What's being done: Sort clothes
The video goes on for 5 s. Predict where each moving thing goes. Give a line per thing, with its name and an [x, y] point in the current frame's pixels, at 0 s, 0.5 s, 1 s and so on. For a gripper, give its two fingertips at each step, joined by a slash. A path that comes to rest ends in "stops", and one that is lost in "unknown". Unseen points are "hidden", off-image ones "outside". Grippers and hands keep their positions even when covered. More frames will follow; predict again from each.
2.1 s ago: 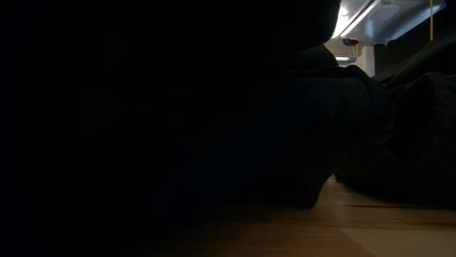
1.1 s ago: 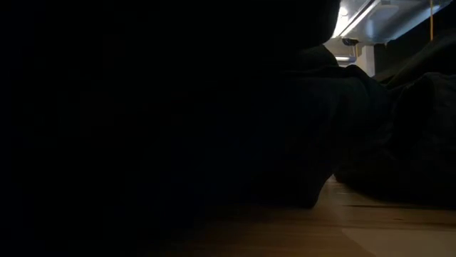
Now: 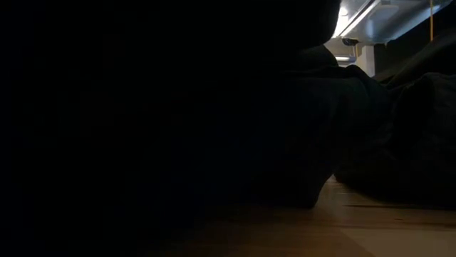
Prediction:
black garment: [413, 139] [413, 139] [413, 139] [413, 140] [412, 141] [406, 141] [398, 133] [395, 111] [369, 27] hidden hidden
right gripper: outside outside outside outside [406, 116]/[436, 122] [406, 148]/[425, 152] [403, 126]/[412, 127] [388, 39]/[397, 41] outside outside outside

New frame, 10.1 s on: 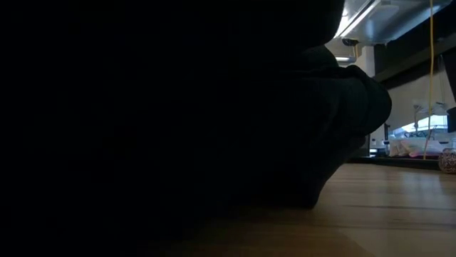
dark green garment: [175, 107] [175, 107] [175, 107] [175, 107] [175, 107] [175, 107] [174, 107] [170, 109] [153, 111] [132, 114] [139, 109]
right gripper: outside outside outside outside outside outside outside outside [253, 89]/[278, 104] [196, 118]/[210, 125] [210, 86]/[219, 89]

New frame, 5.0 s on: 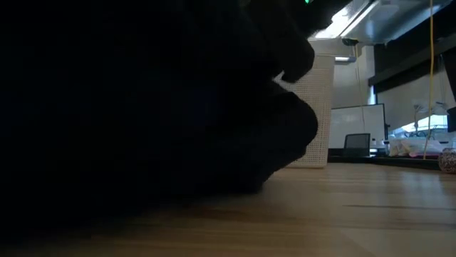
dark green garment: [139, 109] [192, 85] [173, 86] [271, 73] [300, 83] [316, 90] [316, 91] [316, 91] [304, 85] [278, 75] [265, 74]
left gripper: outside outside outside outside outside outside [233, 36]/[239, 33] [241, 54]/[248, 52] [240, 57]/[246, 55] [239, 59]/[245, 57] [237, 61]/[243, 59]
right gripper: [210, 86]/[219, 89] outside outside outside outside [251, 48]/[258, 49] [273, 37]/[281, 38] [337, 55]/[347, 57] [350, 79]/[360, 82] [304, 51]/[311, 54] [274, 43]/[281, 47]

